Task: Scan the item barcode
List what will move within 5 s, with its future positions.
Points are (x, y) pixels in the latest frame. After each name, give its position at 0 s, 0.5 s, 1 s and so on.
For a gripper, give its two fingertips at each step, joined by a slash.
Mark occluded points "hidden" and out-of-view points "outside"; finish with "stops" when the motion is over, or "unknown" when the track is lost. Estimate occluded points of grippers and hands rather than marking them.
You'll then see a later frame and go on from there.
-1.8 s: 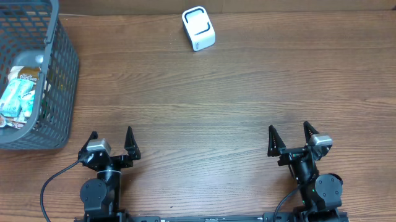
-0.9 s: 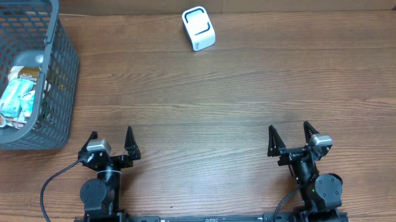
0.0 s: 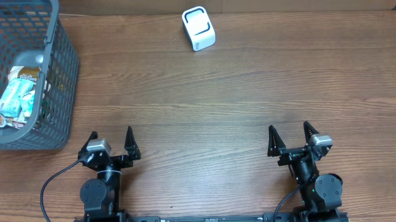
robot's left gripper: (97, 132)/(129, 128) (97, 132)/(129, 128) (97, 132)/(129, 128) (97, 132)/(129, 128) (97, 132)/(129, 128) (92, 128)/(125, 124) (43, 132)/(93, 129) outside/(60, 144) (0, 55)/(66, 52) (40, 32)/(91, 32) (18, 31)/(72, 28)

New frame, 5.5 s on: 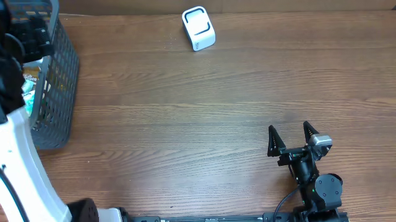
green-lidded jar: (42, 112) (42, 112) (42, 112) (42, 112) (42, 112) (42, 112) hidden hidden hidden hidden (17, 53)
robot's left gripper: outside/(30, 32) outside outside outside/(22, 92) (25, 106)/(52, 91) (25, 107)/(53, 94) (23, 112)/(52, 99) (26, 116)/(54, 101) (35, 117)/(52, 108) (4, 92)/(22, 82) outside/(13, 36)

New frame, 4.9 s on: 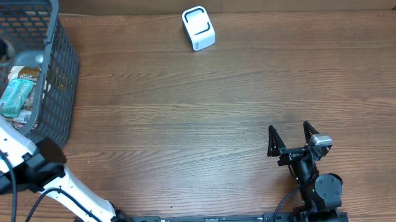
green-lidded jar: (3, 51) (74, 58) (146, 65) (195, 81) (207, 101) (213, 110) stops
robot's left gripper: outside/(4, 44) (57, 28)/(78, 21) (154, 42)/(174, 44) (186, 77)/(205, 76) (199, 102)/(215, 98) (199, 111)/(227, 104) (183, 84)/(212, 73) (132, 84)/(136, 81) (121, 109)/(132, 102) (116, 112)/(127, 107) (118, 112)/(125, 109)

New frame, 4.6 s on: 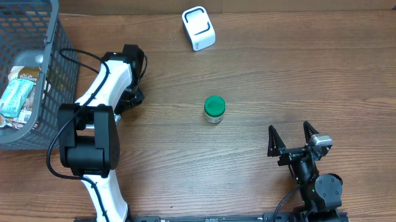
small teal tissue pack: (106, 116) (106, 116) (106, 116) (106, 116) hidden hidden (112, 110) (112, 110) (112, 110) (142, 110) (172, 113)
robot's left gripper: (117, 113)/(127, 108) (115, 112)/(125, 109) (109, 112)/(119, 110) (112, 115)/(119, 113) (127, 114)/(127, 114) (159, 115)/(161, 115) (119, 91)/(136, 95) (99, 95)/(119, 97) (111, 108)/(125, 110) (136, 106)/(139, 106) (181, 111)/(183, 111)

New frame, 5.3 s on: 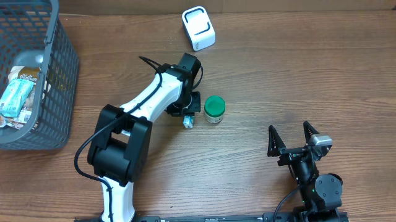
yellow bottle with silver cap: (51, 73) (51, 73) (51, 73) (51, 73) (51, 73) hidden (51, 73) (51, 73) (51, 73) (51, 73) (29, 56)
robot's left gripper: (188, 114)/(190, 114) (177, 115)/(199, 112) (174, 108)/(202, 105) (168, 61)/(200, 58) (117, 1)/outside outside outside/(16, 28) (16, 60)/(42, 50) (40, 71)/(60, 62) (48, 70)/(56, 66) (19, 50)/(30, 46)

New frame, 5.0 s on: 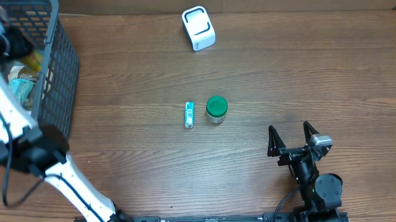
yellow bottle with silver cap: (29, 56) (20, 29) (86, 54) (140, 74) (171, 91) (172, 99) (173, 106) (170, 107) stops
robot's left gripper: (19, 50)/(30, 46) (1, 26)/(17, 21) (74, 41)/(88, 40) (139, 61)/(151, 62) (167, 86)/(178, 87) (168, 98)/(178, 98) (164, 98)/(184, 97) (159, 101)/(188, 99) (160, 78)/(191, 77) (150, 53)/(184, 52) (128, 54)/(163, 51)

